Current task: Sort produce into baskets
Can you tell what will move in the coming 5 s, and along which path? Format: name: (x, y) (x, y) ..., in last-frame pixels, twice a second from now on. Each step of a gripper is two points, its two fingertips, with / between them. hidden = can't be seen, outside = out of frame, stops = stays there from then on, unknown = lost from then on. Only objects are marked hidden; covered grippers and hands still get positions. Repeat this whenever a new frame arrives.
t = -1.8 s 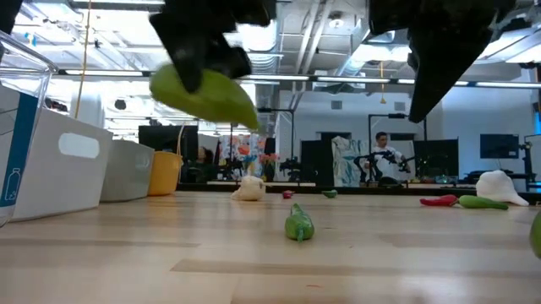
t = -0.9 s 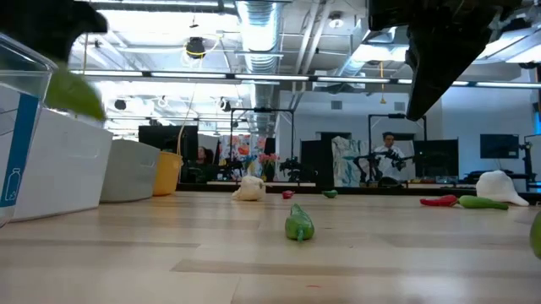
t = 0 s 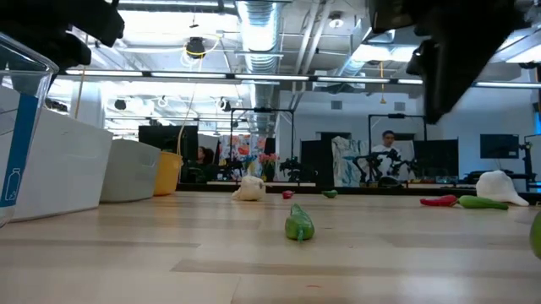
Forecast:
long green cucumber: (538, 234) (538, 234) (539, 236) hidden hidden (538, 203) (510, 206) (398, 164) (262, 79) (154, 38) (72, 38)
robot's left gripper: (27, 116)/outside (30, 117)/outside (31, 117)/outside (35, 117)/outside (37, 117)/outside (38, 117)/outside (60, 102)/(28, 98) (85, 63)/(58, 54) (94, 13)/outside outside outside
robot's right gripper: (449, 114)/(436, 125) (538, 83)/(490, 116) outside outside outside outside outside (424, 162)/(404, 177) (280, 57)/(274, 80) outside (77, 4)/(87, 21)

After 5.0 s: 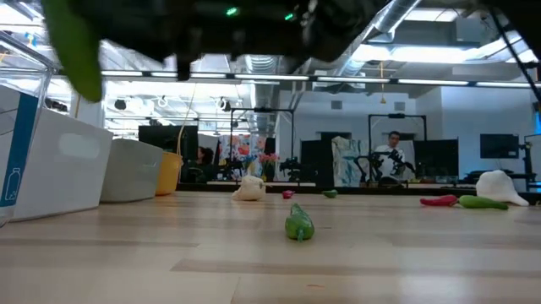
white garlic bulb: (249, 189) (249, 189) (249, 189) (249, 189) (249, 189) (249, 189) (249, 189) (248, 189) (245, 189) (240, 164) hidden
robot's left gripper: outside outside outside (139, 4)/outside (198, 52)/(193, 44) (253, 113)/(255, 110) (255, 165)/(261, 166) (256, 180)/(262, 182) (250, 192)/(255, 196) (251, 176)/(253, 174) (203, 61)/(199, 43)
robot's right gripper: (77, 4)/(87, 21) (20, 33)/(46, 58) (53, 45)/(79, 74) outside/(209, 22) (334, 35)/(331, 50) (379, 48)/(377, 62) (375, 71)/(374, 81) (373, 82)/(372, 90) stops

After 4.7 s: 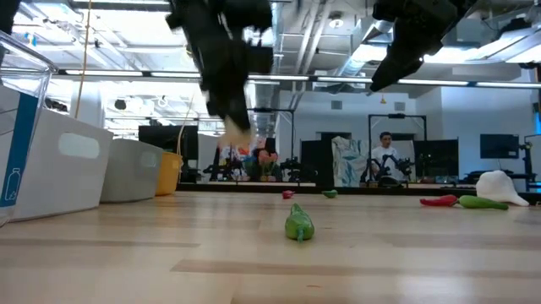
white garlic bulb: (498, 188) (498, 188) (498, 188) (498, 188) (498, 188) (498, 188) (498, 188) (498, 188) (498, 188) (501, 188) (484, 182)
robot's left gripper: (245, 135)/(246, 128) (131, 20)/outside outside outside (24, 32)/outside (117, 64)/(84, 3) (132, 69)/(104, 16) (133, 69)/(106, 18) (138, 70)/(112, 22) (138, 70)/(113, 22) (152, 69)/(126, 23)
robot's right gripper: (374, 82)/(373, 91) (374, 83)/(373, 91) (374, 82)/(373, 91) (374, 83)/(373, 91) (393, 99)/(396, 102) (449, 137)/(456, 130) (472, 161)/(473, 155) (485, 170)/(480, 162) (496, 178)/(488, 167) (509, 186)/(499, 176) (505, 183)/(499, 178)

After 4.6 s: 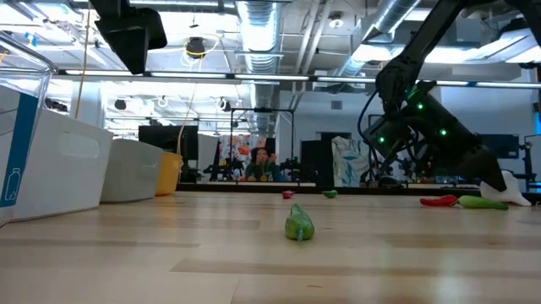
white garlic bulb: (502, 188) (479, 181) (456, 173) (361, 107) (308, 46) (296, 17) (294, 9) (294, 7) (293, 10) (296, 177) (427, 186)
robot's left gripper: (138, 70)/(113, 22) (166, 63)/(142, 17) (214, 55)/(203, 19) (259, 45)/(263, 28) (276, 24)/(284, 10) (278, 22)/outside (282, 29)/(299, 3) (287, 21)/(294, 12) (286, 24)/(291, 15) (255, 48)/(258, 40) (247, 51)/(247, 46)
robot's right gripper: (508, 185)/(499, 176) (503, 182)/(497, 177) (461, 166)/(461, 165) (351, 104)/(352, 111) (312, 36)/(311, 50) (300, 6)/(300, 21) outside/(300, 11) outside/(299, 9) outside/(300, 11) (314, 24)/(309, 38) (333, 57)/(326, 66)

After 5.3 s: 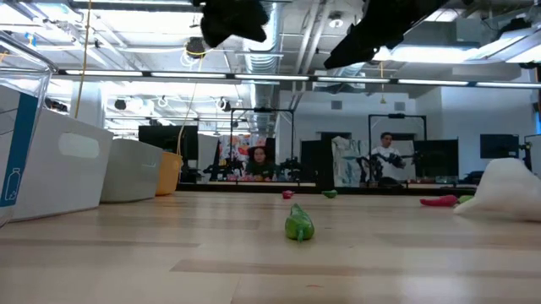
white garlic bulb: (506, 191) (496, 191) (464, 187) (442, 187) (446, 187) (436, 185) (395, 156) (331, 79) (321, 45) (319, 32) (314, 32)
robot's left gripper: (267, 40)/(268, 26) (281, 74)/(283, 52) (283, 72)/(283, 51) (283, 72)/(283, 51) (283, 72)/(283, 51) (283, 71)/(283, 51) (284, 70)/(285, 50) (307, 45)/(312, 17) (308, 44)/(318, 22) (312, 38)/(320, 13) (313, 34)/(318, 20)
robot's right gripper: (333, 57)/(327, 67) (399, 75)/(386, 88) (466, 137)/(449, 138) (449, 169)/(440, 165) (454, 185)/(446, 181) (441, 183)/(437, 182) (393, 151)/(391, 155) (337, 66)/(334, 76) (332, 30)/(326, 41) (328, 18)/(323, 29) (328, 18)/(323, 29)

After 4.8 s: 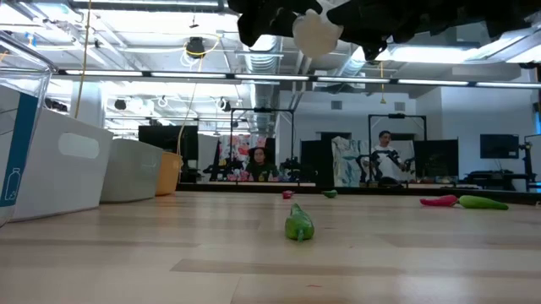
white garlic bulb: (318, 32) (307, 32) (296, 31) (154, 8) hidden hidden hidden hidden hidden hidden hidden
green chili pepper: (299, 224) (299, 224) (299, 224) (299, 224) (299, 224) (299, 224) (299, 224) (299, 224) (299, 224) (278, 219) (237, 215)
robot's left gripper: (313, 35)/(318, 18) (312, 37)/(317, 23) (304, 35)/(307, 21) (175, 8)/outside outside outside (157, 9)/outside (290, 43)/(276, 16) (314, 161)/(291, 162) (310, 216)/(287, 225) (294, 229)/(279, 235)
robot's right gripper: (328, 18)/(323, 29) (329, 13)/(322, 29) (332, 8)/(322, 30) (335, 13)/(325, 35) (336, 18)/(326, 39) (336, 18)/(326, 39) (336, 18)/(326, 39) (337, 21)/(327, 41) outside/(337, 17) outside/(344, 13) (356, 4)/(344, 23)

